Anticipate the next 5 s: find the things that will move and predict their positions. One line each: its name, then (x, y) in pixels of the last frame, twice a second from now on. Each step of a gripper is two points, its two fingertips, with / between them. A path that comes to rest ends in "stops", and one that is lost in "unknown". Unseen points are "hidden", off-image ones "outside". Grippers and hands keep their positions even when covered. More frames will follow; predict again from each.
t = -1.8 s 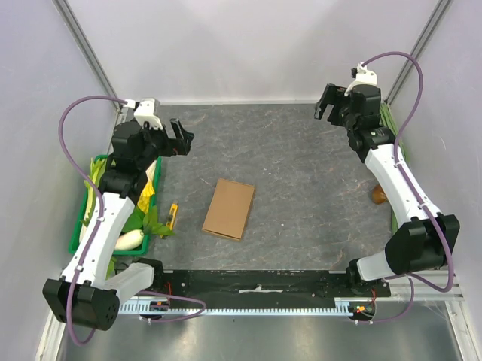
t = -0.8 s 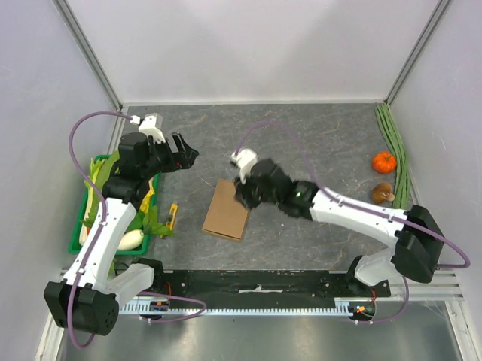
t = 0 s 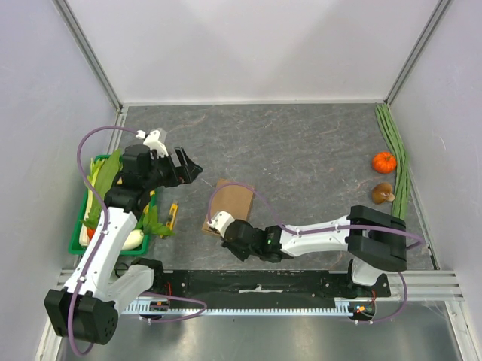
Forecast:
brown cardboard box: (229, 209) (233, 182) (233, 177) (234, 176) (235, 176) (238, 174) (242, 171) (247, 169) (251, 167) (253, 167) (250, 171)
robot's left gripper: (181, 172)/(200, 168) (188, 178)/(205, 174) (198, 182)/(213, 176) (203, 174)/(216, 169) (212, 185)/(223, 178) (219, 176)/(224, 172) (226, 176)/(231, 174) (237, 164)/(242, 162) (253, 159)/(258, 158) (252, 159)/(258, 159) (239, 151)/(249, 151)
robot's right gripper: (233, 246)/(233, 246) (246, 208)/(246, 208) (238, 192)/(254, 184) (242, 178)/(259, 171) (252, 176)/(258, 174) (254, 175)/(257, 174) (258, 172)/(261, 171) (262, 171)/(265, 171) (256, 183)/(260, 183) (267, 171)/(278, 172) (253, 142)/(275, 146)

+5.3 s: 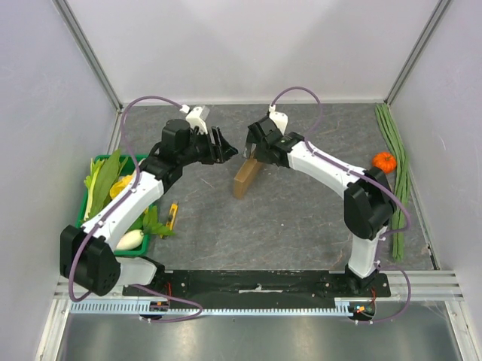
brown cardboard box: (249, 171) (252, 173) (252, 176) (260, 180) stops
yellow utility knife: (171, 220) (171, 220) (171, 220) (171, 220) (171, 220) (171, 220) (171, 220) (172, 219) (178, 218) (185, 216) (189, 215)
robot's left gripper: (224, 151)/(237, 151) (207, 162)/(221, 160) (193, 168)/(215, 165) (185, 180)/(207, 178) (170, 198)/(193, 196) (168, 212)/(186, 207) (172, 214)/(187, 209) (166, 214)/(184, 208) (177, 215)/(188, 211) (188, 207)/(198, 203) (187, 207)/(200, 204)
robot's right gripper: (250, 153)/(274, 158) (253, 164)/(261, 167) (245, 166)/(261, 172) (271, 170)/(293, 174) (277, 168)/(299, 171) (277, 169)/(298, 172) (278, 170)/(299, 173) (278, 171)/(300, 174) (280, 174)/(301, 178) stops

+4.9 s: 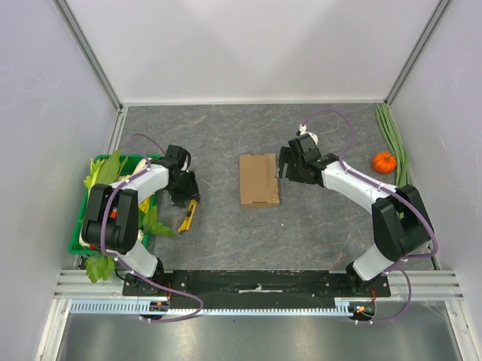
yellow utility knife: (188, 215) (191, 216) (196, 213) (208, 196) (219, 181) (225, 172) (231, 160) (237, 148) (240, 146) (241, 152) (243, 157)
robot's left gripper: (186, 206)/(199, 202) (191, 208)/(199, 207) (197, 207)/(198, 207) (208, 184)/(209, 183) (219, 164)/(219, 163) (215, 161)/(219, 158) (212, 156)/(224, 151) (227, 140)/(233, 143) (229, 135)/(231, 137) (229, 139)/(230, 141) (230, 141)/(230, 142)
robot's right gripper: (278, 174)/(299, 178) (278, 174)/(298, 178) (270, 177)/(290, 178) (235, 183)/(253, 175) (212, 187)/(228, 177) (220, 178)/(220, 178) (224, 165)/(224, 165) (238, 151)/(238, 151) (240, 152)/(240, 152) (240, 159)/(240, 159) (241, 164)/(241, 164)

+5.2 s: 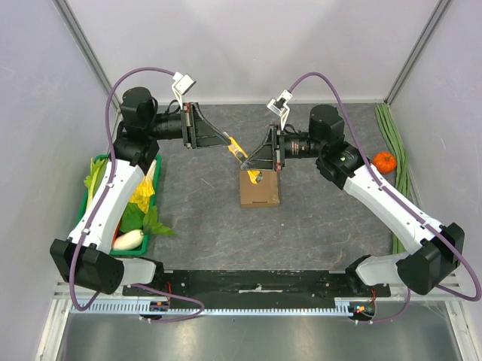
yellow utility knife: (243, 159) (245, 139) (238, 113) (237, 111) (236, 111) (234, 111) (233, 115) (234, 120) (279, 136) (293, 161) (294, 161)
robot's left gripper: (230, 141)/(230, 141) (228, 126)/(228, 126) (215, 101)/(215, 101) (217, 109)/(217, 109) (215, 110)/(215, 110) (214, 111)/(214, 111) (213, 117)/(213, 117) (213, 122)/(216, 122) (221, 147)/(233, 142) (234, 183)/(247, 176) (236, 182)/(250, 177)
robot's right gripper: (242, 166)/(242, 166) (245, 152)/(252, 141) (251, 118)/(255, 113) (239, 112)/(240, 110) (231, 111)/(232, 110) (225, 114)/(227, 113) (225, 114)/(226, 114) (226, 121)/(227, 121) (272, 133)/(274, 133) (285, 160)/(287, 160) (280, 164)/(283, 164)

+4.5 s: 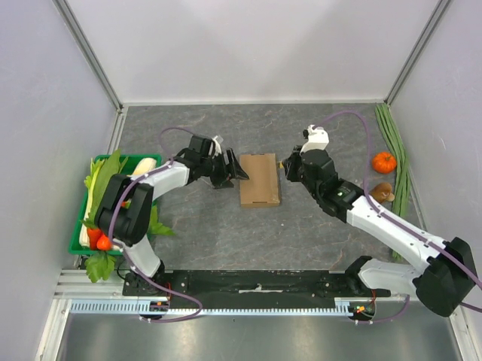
robot's right gripper: (285, 161)/(287, 161) (281, 164)/(283, 164) (287, 156)/(290, 156) (284, 154)/(286, 154) (284, 155)/(286, 155) (284, 156)/(286, 156) (282, 156)/(284, 156) (277, 157)/(280, 157) (272, 159)/(274, 159) (271, 164)/(274, 163) (273, 170)/(275, 170)

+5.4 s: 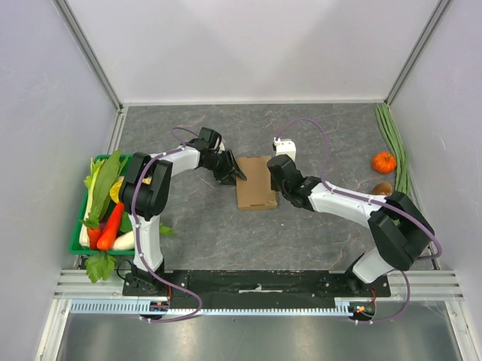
robot's right gripper: (274, 178)/(277, 177) (275, 186)/(278, 185) (274, 192)/(276, 191) (273, 191)/(276, 191) (272, 178)/(274, 178) (274, 181)/(277, 181) (277, 187)/(279, 186) (278, 191)/(281, 191) (280, 193)/(282, 192) (279, 195)/(282, 194) (285, 178)/(287, 178)

